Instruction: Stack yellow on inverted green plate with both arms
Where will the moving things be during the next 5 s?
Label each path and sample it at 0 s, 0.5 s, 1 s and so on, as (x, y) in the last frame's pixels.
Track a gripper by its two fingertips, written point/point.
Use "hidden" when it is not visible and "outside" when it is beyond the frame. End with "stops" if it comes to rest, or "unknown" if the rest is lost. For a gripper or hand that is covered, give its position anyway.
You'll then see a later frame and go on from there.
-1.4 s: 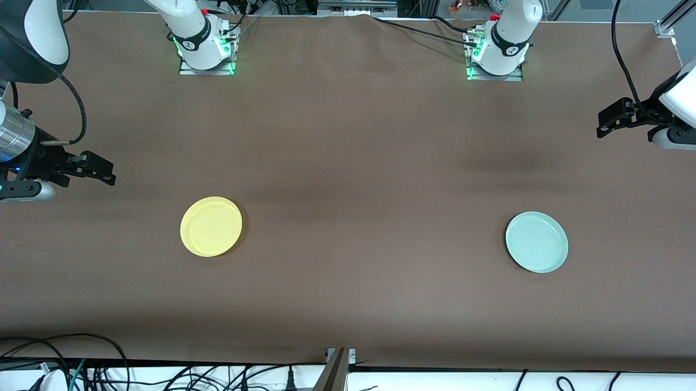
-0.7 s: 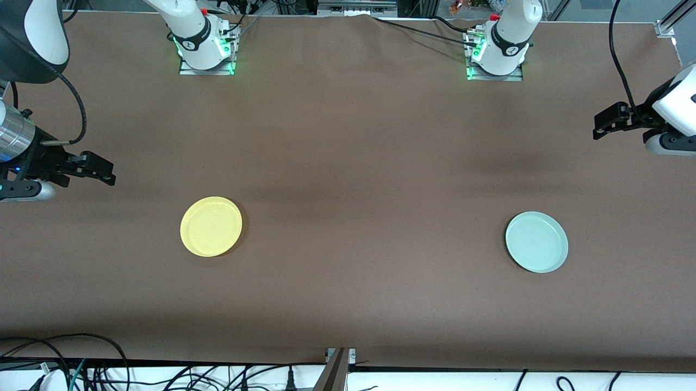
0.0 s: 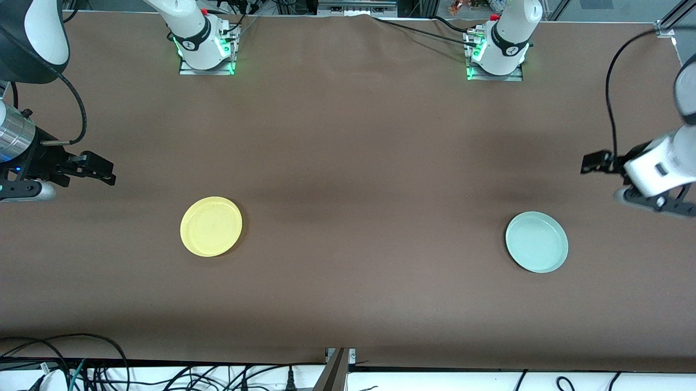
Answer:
pale green plate: (536, 241) (536, 241) (536, 241) (536, 241) (537, 243) (530, 238) (508, 238) (471, 223) (424, 198) (398, 186) (383, 181)
robot's left gripper: (584, 171)/(623, 181) (568, 224)/(600, 242) (561, 237)/(588, 257) (551, 239)/(575, 258) (554, 246)/(567, 256) (557, 260)/(558, 260) (546, 266)/(547, 267) (497, 235)/(498, 236) (428, 192)/(428, 192) (412, 180)/(412, 180) (379, 174)/(388, 175)
robot's right gripper: (70, 183)/(112, 182) (84, 173)/(127, 168) (85, 165)/(127, 157) (99, 167)/(138, 158) (103, 171)/(141, 163) (104, 175)/(141, 168) (102, 175)/(139, 170) (102, 174)/(139, 172) (116, 190)/(149, 187) (141, 228)/(171, 224) (161, 236)/(188, 233)

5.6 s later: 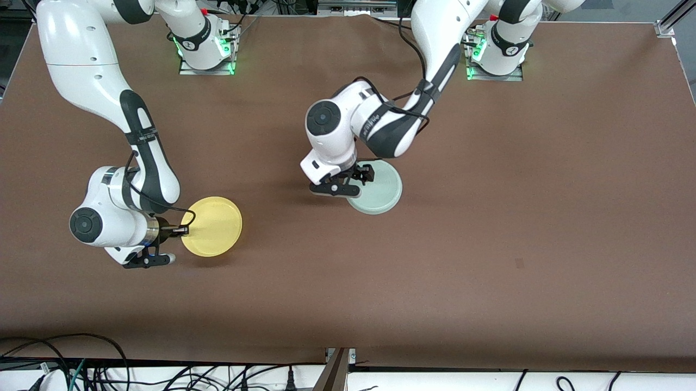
yellow plate: (211, 226) (225, 240) (252, 247) (320, 227) (370, 204) (374, 189) stops
robot's left gripper: (334, 179)/(364, 181) (387, 205)/(421, 204) (484, 200)/(525, 205) (540, 143)/(585, 151) (609, 150)/(656, 153) (605, 133)/(651, 136) (597, 130)/(644, 135) (598, 130)/(644, 136) (596, 130)/(642, 135) (592, 129)/(638, 135) (590, 129)/(636, 135)
robot's right gripper: (179, 233)/(185, 232) (184, 234)/(185, 234) (220, 239)/(221, 239) (296, 214)/(297, 214) (346, 192)/(346, 192) (350, 175)/(351, 175) (350, 173)/(350, 174) (333, 166)/(349, 173) (297, 178)/(323, 192) (205, 207)/(228, 230) (128, 210)/(146, 238)

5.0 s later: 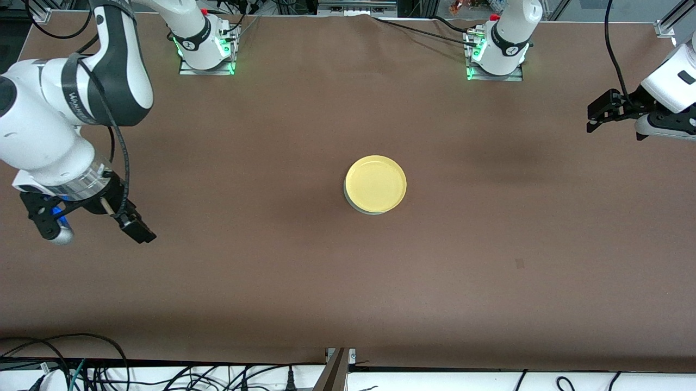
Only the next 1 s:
robot's right gripper: (131, 210)/(150, 238) (101, 178)/(126, 199) (71, 133)/(108, 138)

